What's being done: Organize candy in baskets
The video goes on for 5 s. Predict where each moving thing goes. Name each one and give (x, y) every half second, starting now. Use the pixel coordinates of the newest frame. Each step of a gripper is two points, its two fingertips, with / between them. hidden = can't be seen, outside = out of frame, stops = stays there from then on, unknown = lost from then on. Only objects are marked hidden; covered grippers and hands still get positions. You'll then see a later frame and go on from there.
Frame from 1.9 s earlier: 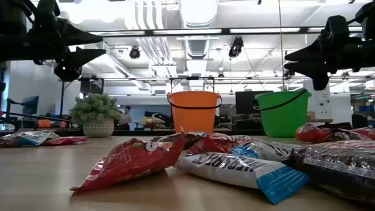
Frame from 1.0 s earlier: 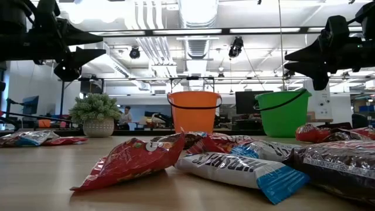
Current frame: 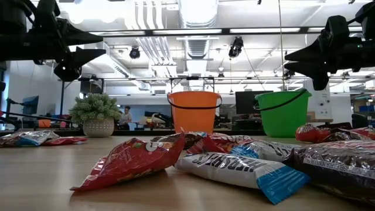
robot's right gripper: (283, 68)/(283, 74) (283, 68)/(283, 74) (283, 68)/(283, 74) (283, 68)/(283, 74) (283, 67)/(283, 74) (283, 69)/(283, 75) (283, 68)/(283, 74) (283, 67)/(283, 74) (282, 77)/(282, 84) (280, 73)/(281, 80) (282, 83)/(284, 90)

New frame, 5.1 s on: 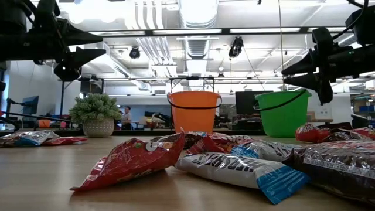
robot's left gripper: (107, 52)/(104, 42) (107, 53)/(105, 43) (107, 55)/(106, 44) (107, 59)/(107, 48) (108, 63)/(109, 52) (112, 51)/(111, 40) (115, 48)/(113, 32) (125, 27)/(123, 10) (145, 13)/(146, 1) (138, 6)/outside (115, 2)/outside
robot's right gripper: (282, 82)/(284, 89) (282, 82)/(284, 89) (282, 82)/(284, 89) (282, 82)/(284, 89) (282, 83)/(284, 89) (282, 83)/(284, 89) (282, 82)/(284, 90) (279, 71)/(281, 78) (279, 53)/(280, 61) (274, 42)/(275, 48) (262, 51)/(266, 57)

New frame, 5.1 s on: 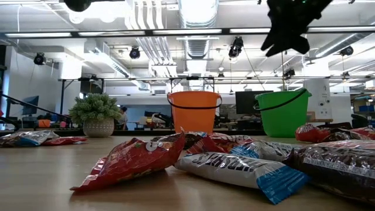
robot's right gripper: (260, 52)/(264, 57) (266, 61)/(271, 65) (272, 65)/(278, 69) (287, 62)/(293, 66) (315, 72)/(319, 73) (336, 91)/(341, 92) (335, 112)/(341, 112) (339, 123)/(345, 122) (336, 131)/(344, 131) (343, 133)/(346, 133) (345, 130)/(346, 130)

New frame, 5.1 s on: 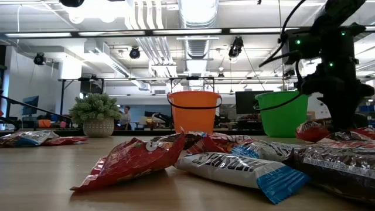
brown candy bar: (335, 127) (328, 94) (329, 50) hidden hidden hidden hidden hidden hidden hidden hidden
robot's left gripper: outside outside outside outside outside outside outside outside outside (119, 4)/outside (141, 35)/(137, 24)
robot's right gripper: (343, 125)/(343, 125) (330, 90)/(330, 90) (336, 43)/(337, 43) (355, 3)/(355, 4) outside outside outside outside outside outside outside

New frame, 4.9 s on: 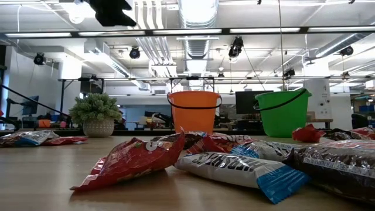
robot's left gripper: (138, 28)/(133, 15) (155, 64)/(151, 56) (167, 88)/(162, 85) (182, 101)/(176, 97) (180, 109)/(174, 104) (183, 113)/(175, 108) (186, 124)/(179, 120) (189, 125)/(182, 122) (187, 128)/(180, 125) (183, 134)/(177, 132) (184, 135)/(178, 134)

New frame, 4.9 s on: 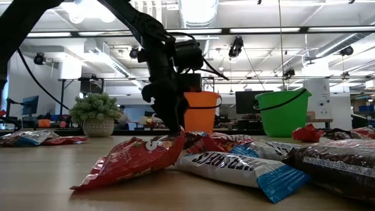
white and blue candy bar: (187, 136) (187, 136) (187, 136) (183, 136) (182, 116) (185, 90) (186, 70) (187, 61) hidden hidden hidden
robot's left gripper: (184, 135)/(178, 134) (179, 140)/(174, 138) (180, 140)/(177, 139) (175, 139)/(175, 139) (173, 118)/(173, 118) (191, 67)/(191, 67) (183, 60)/(183, 60) (181, 63)/(181, 62) (179, 64)/(179, 63) (175, 62)/(173, 60) (171, 37)/(169, 34)
robot's right gripper: outside outside outside outside outside outside outside outside outside (336, 11)/(350, 19) (320, 21)/(332, 27)

